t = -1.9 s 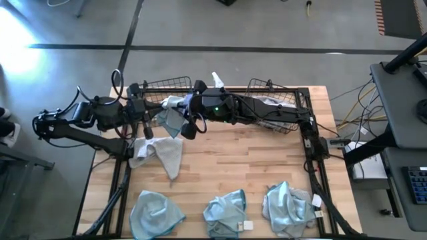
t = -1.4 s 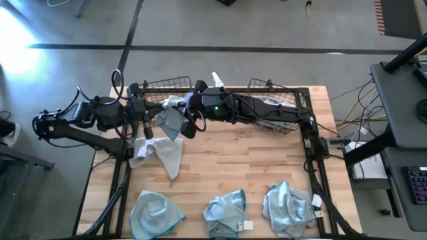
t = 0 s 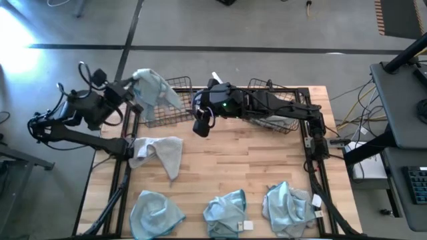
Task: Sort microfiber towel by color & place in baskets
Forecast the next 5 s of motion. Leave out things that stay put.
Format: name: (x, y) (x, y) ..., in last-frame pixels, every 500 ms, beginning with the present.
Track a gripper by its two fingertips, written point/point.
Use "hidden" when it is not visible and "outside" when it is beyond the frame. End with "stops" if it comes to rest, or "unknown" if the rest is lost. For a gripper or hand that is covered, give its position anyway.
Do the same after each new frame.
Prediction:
light blue microfiber towel: (155, 93) (149, 90) (153, 94) (159, 99) (166, 112) stops
robot's left gripper: (137, 76)/(137, 76) (133, 72)/(133, 72) (148, 82)/(148, 82) (155, 86)/(157, 87) (153, 85)/(157, 88) (156, 110)/(157, 114) (152, 132)/(154, 135) (154, 143)/(155, 145) (153, 147)/(154, 149) (156, 146)/(158, 148) (160, 146)/(163, 148)
robot's right gripper: (188, 110)/(190, 103) (191, 112)/(193, 106) (192, 113)/(194, 107) (195, 114)/(197, 109) (195, 115)/(198, 109) (204, 119)/(207, 114) (212, 126)/(215, 121) (215, 129)/(218, 124) (216, 130)/(219, 124) (216, 130)/(219, 124) (219, 130)/(222, 125)

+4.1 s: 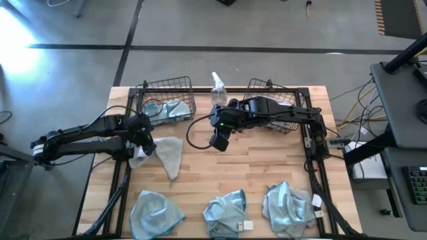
grey microfiber towel: (159, 153) (159, 153) (159, 153) (159, 153) (160, 153) (164, 152) (167, 151) (182, 146) (200, 138) (223, 131) (232, 133)
robot's left gripper: (153, 146)/(155, 148) (158, 146)/(160, 148) (162, 146)/(164, 148) (171, 147)/(173, 148) (171, 149)/(173, 151) (173, 148)/(175, 150) (177, 147)/(177, 147) (198, 137)/(198, 137) (212, 122)/(212, 122) (233, 113)/(233, 113) (248, 111)/(248, 111)
robot's right gripper: (216, 130)/(219, 124) (216, 130)/(219, 124) (220, 130)/(223, 125) (223, 131)/(225, 125) (227, 131)/(229, 125) (228, 131)/(230, 126) (229, 131)/(231, 126) (229, 131)/(231, 126) (229, 131)/(231, 125) (235, 123)/(237, 117) (245, 115)/(248, 109)

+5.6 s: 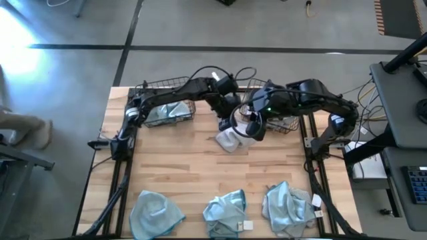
grey microfiber towel: (234, 135) (233, 135) (233, 135) (233, 135) (233, 135) (232, 135) (232, 135) (232, 135) (232, 135) (233, 133) (239, 120)
robot's left gripper: (236, 126)/(236, 126) (226, 137)/(226, 138) (228, 135)/(228, 137) (233, 130)/(233, 133) (232, 128)/(232, 132) (229, 128)/(230, 132) (228, 132)/(228, 136) (228, 131)/(229, 135) (228, 133)/(228, 133) (237, 131)/(237, 131) (248, 108)/(248, 108)
robot's right gripper: (246, 117)/(249, 111) (247, 125)/(250, 119) (250, 130)/(252, 124) stops

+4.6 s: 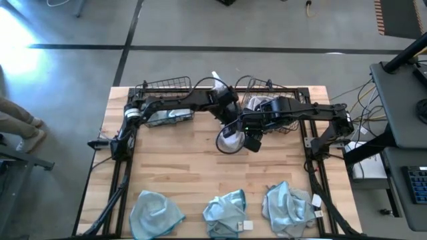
grey microfiber towel: (234, 132) (240, 116) (246, 103) (254, 94) (258, 88) (263, 88) (266, 93) (266, 98) (266, 101) (266, 105) (266, 106)
robot's left gripper: (239, 129)/(239, 129) (249, 103)/(249, 103) (251, 81)/(251, 81) (258, 70)/(258, 70) (262, 55)/(262, 55) (268, 58)/(268, 58) (270, 67)/(270, 67) (267, 77)/(267, 77) (261, 84)/(263, 88) (254, 97)/(255, 101) (250, 94)/(251, 98)

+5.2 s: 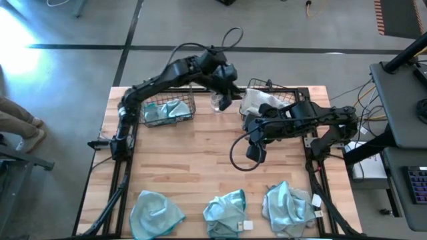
robot's left gripper: (240, 94)/(240, 99) (204, 107)/(204, 113) (168, 111)/(169, 117) (149, 120)/(150, 126) (161, 140)/(161, 145) (164, 149)/(164, 153) (166, 148)/(166, 152) (168, 146)/(168, 151) (171, 145)/(170, 150) stops
robot's right gripper: (246, 138)/(248, 132) (247, 139)/(248, 133) (246, 135)/(249, 130) (247, 138)/(251, 133) (250, 147)/(254, 143) (238, 165)/(243, 161) (238, 189)/(243, 185) (242, 210)/(246, 206) (227, 219)/(230, 215) (225, 214)/(228, 209) (222, 207)/(225, 203)

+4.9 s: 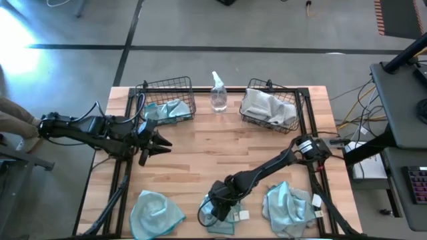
light blue towel with tags: (222, 211) (222, 210) (212, 204) stops
robot's left gripper: (172, 146)/(171, 151) (172, 146)/(171, 151) (171, 145)/(170, 150) (157, 134)/(155, 140) (158, 135)/(156, 141) (162, 137)/(161, 142) stops
robot's right gripper: (222, 208)/(225, 204) (223, 204)/(224, 203) (208, 197)/(208, 196) (189, 166)/(190, 164) (216, 176)/(216, 174) (216, 182)/(217, 181) (206, 191)/(207, 190) (210, 192)/(211, 191) (202, 191)/(203, 190) (209, 191)/(210, 190) (213, 190)/(214, 189)

